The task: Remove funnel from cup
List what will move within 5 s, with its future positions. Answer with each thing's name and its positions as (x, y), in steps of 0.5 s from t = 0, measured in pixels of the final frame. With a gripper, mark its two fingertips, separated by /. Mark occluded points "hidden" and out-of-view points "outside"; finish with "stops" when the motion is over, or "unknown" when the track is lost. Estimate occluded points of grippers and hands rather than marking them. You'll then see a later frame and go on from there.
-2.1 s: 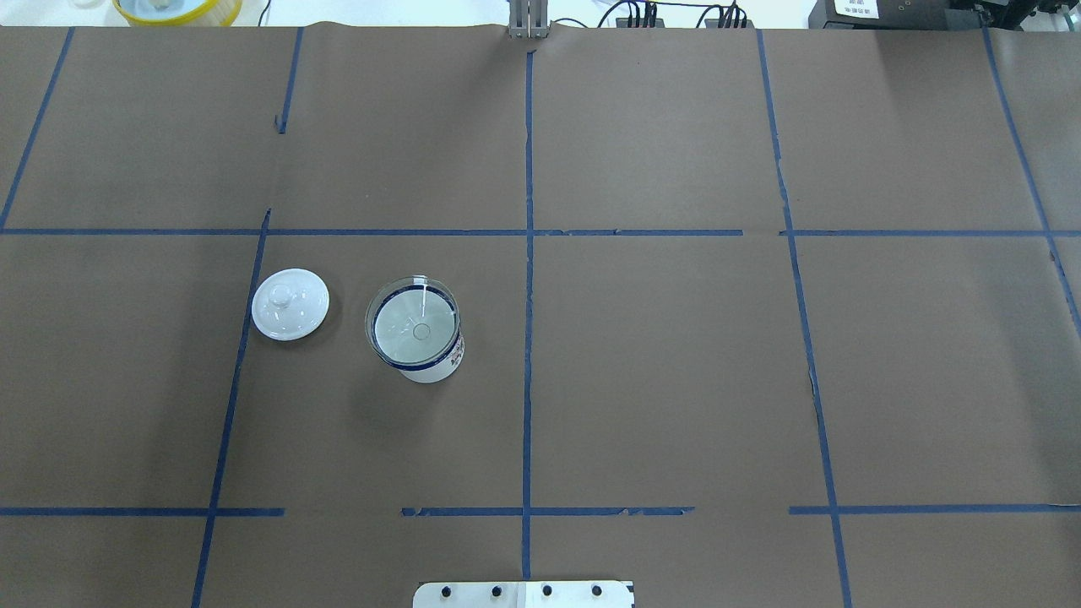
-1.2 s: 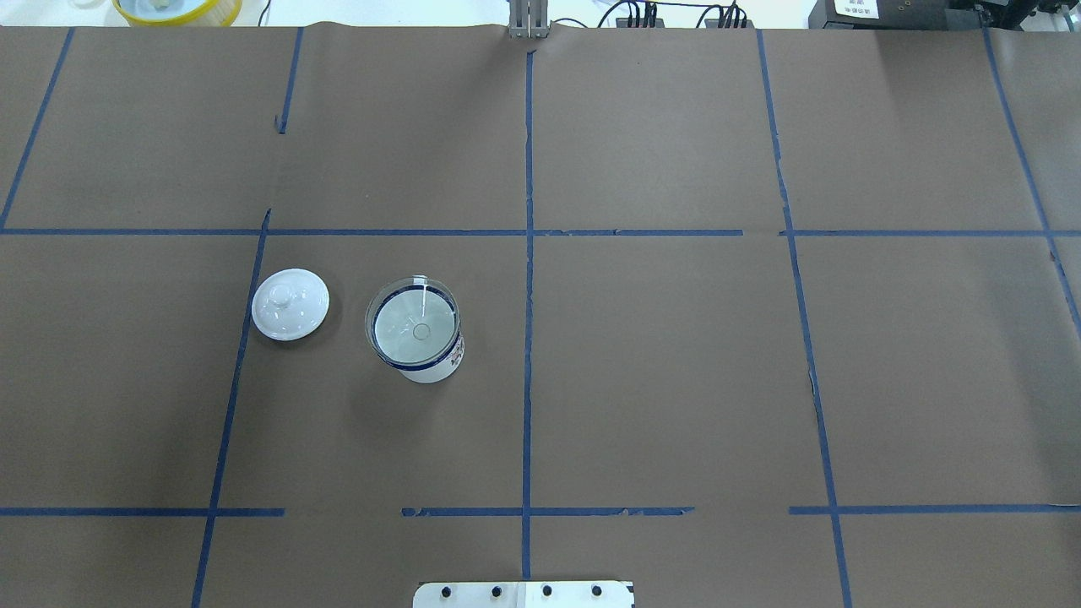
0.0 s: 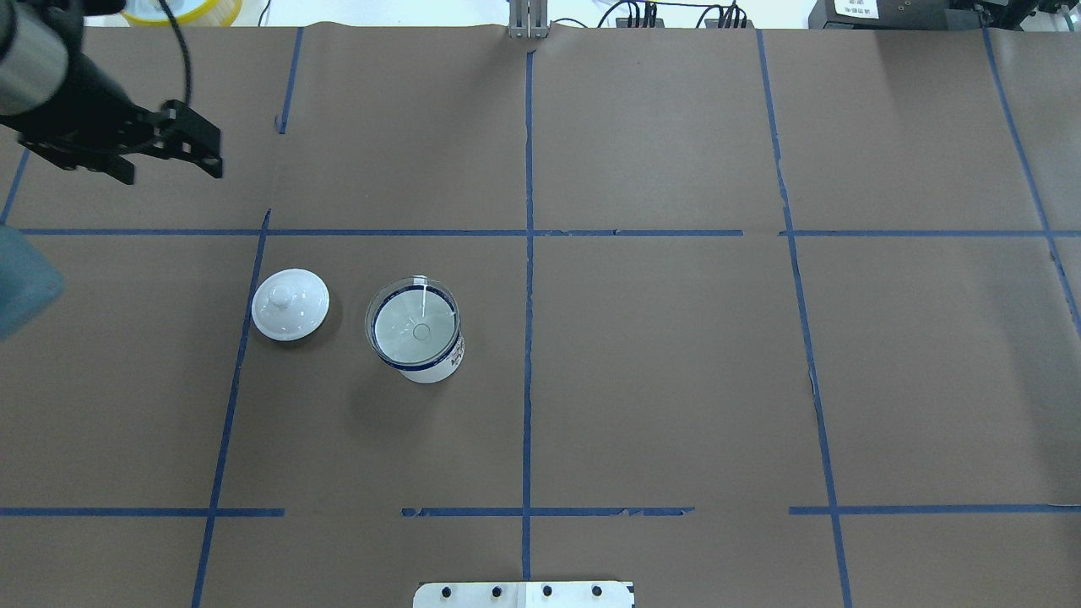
clear plastic funnel: (414, 324) (414, 324) (414, 324) (414, 324) (413, 324) (410, 324) (405, 325) (386, 323) (353, 297) (316, 212) (334, 167)
robot's left gripper: (134, 175)/(215, 171) (294, 246)/(370, 240) (357, 286)/(431, 283) (394, 305)/(465, 303) (415, 330)/(476, 330) (443, 334)/(461, 334) (452, 333)/(460, 333) (452, 331)/(458, 331) (407, 298)/(414, 298) (356, 193)/(363, 192) (372, 125)/(377, 122)

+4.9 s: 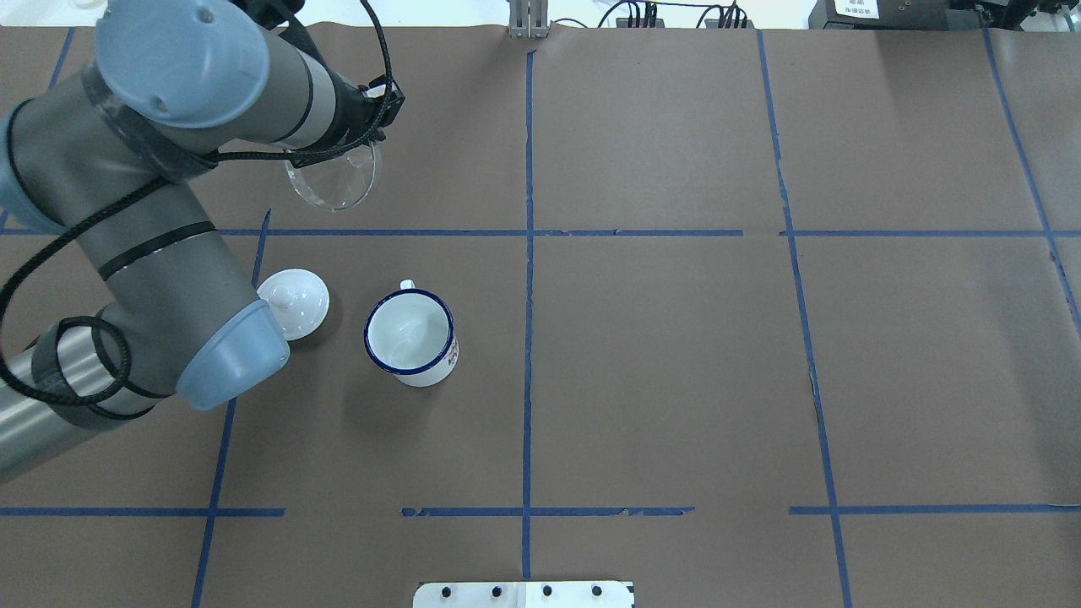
robot's left gripper: (372, 139)/(378, 136) (362, 108)/(365, 104) (353, 119)/(355, 114) (346, 126)/(347, 122) (344, 132)/(346, 126) (338, 151)/(351, 122) (329, 161)/(357, 111) (292, 215)/(336, 175) (277, 246)/(336, 227) (255, 264)/(319, 257) (244, 279)/(309, 280)

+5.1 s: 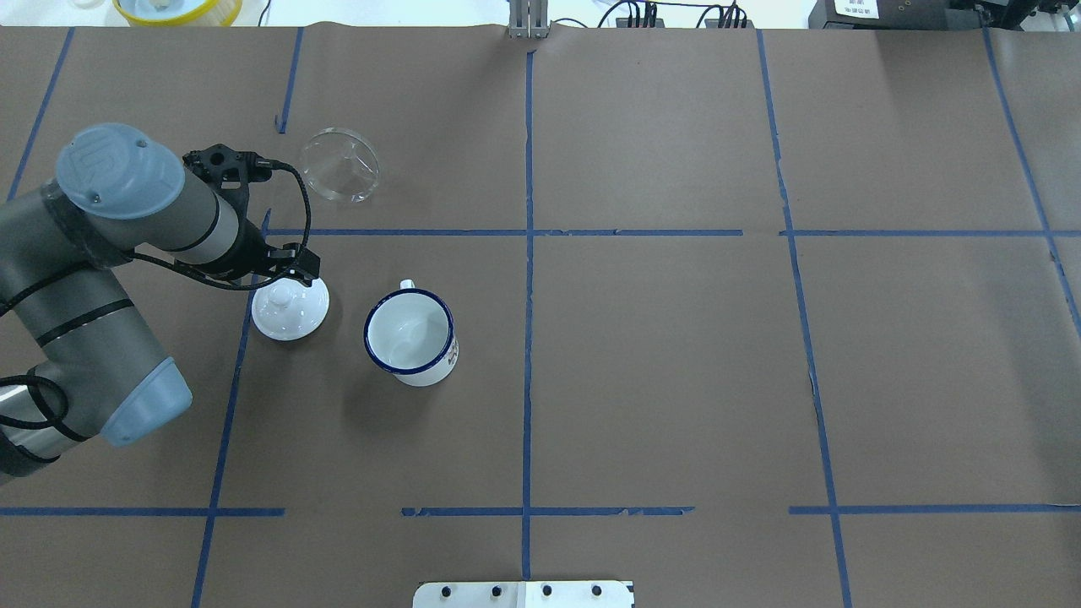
white lid with knob: (290, 304) (290, 304) (290, 304) (290, 304) (290, 304) (290, 304) (290, 304) (287, 303) (258, 283) (292, 262) (374, 283)
robot's left gripper: (244, 280)/(309, 282) (255, 279)/(316, 280) (252, 283)/(309, 284) (252, 288)/(308, 290) (254, 294)/(306, 295) (258, 296)/(303, 297) (263, 297)/(300, 298) (271, 298)/(295, 298) (241, 280)/(269, 281) (268, 250)/(299, 246) (358, 273)/(387, 267)

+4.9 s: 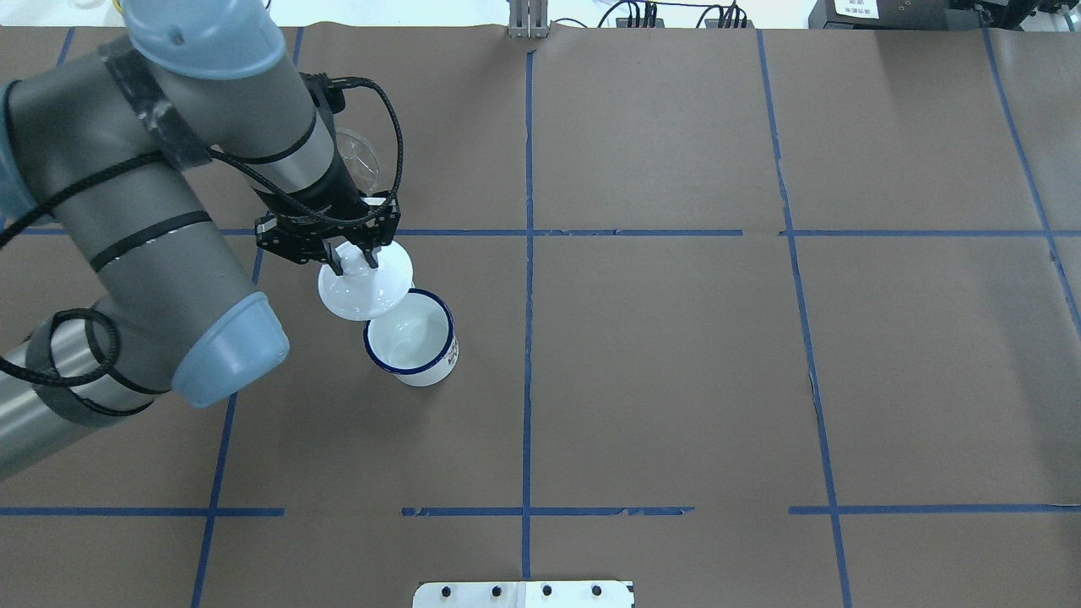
white lid with knob: (365, 279) (395, 292) (405, 315) (405, 320) (404, 325) stops
robot's left gripper: (339, 268)/(368, 262) (379, 284)/(406, 278) (388, 305)/(415, 300) (386, 312)/(413, 306) (384, 318)/(411, 313) (386, 319)/(414, 314) (387, 322)/(415, 317) (386, 326)/(418, 320) (364, 325)/(437, 312) (365, 328)/(439, 315) (369, 343)/(442, 330)

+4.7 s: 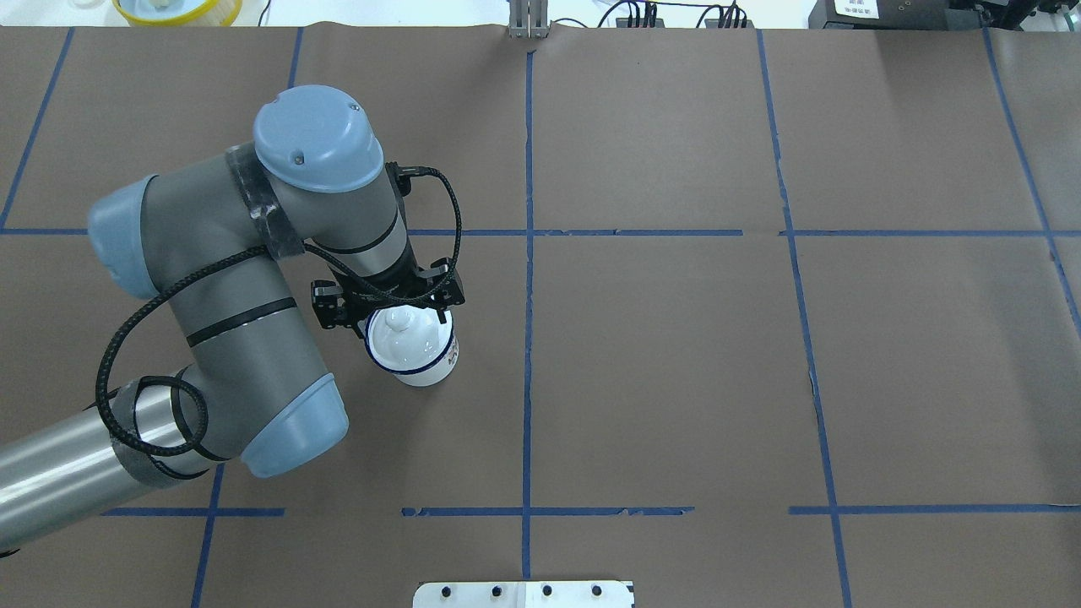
robot's left gripper: (367, 332)/(440, 320) (371, 350)/(443, 337) (369, 357)/(441, 343) (369, 362)/(441, 349) (370, 363)/(443, 350) (335, 296)/(413, 277) (214, 166)/(298, 155) (11, 77)/(96, 90) outside outside outside

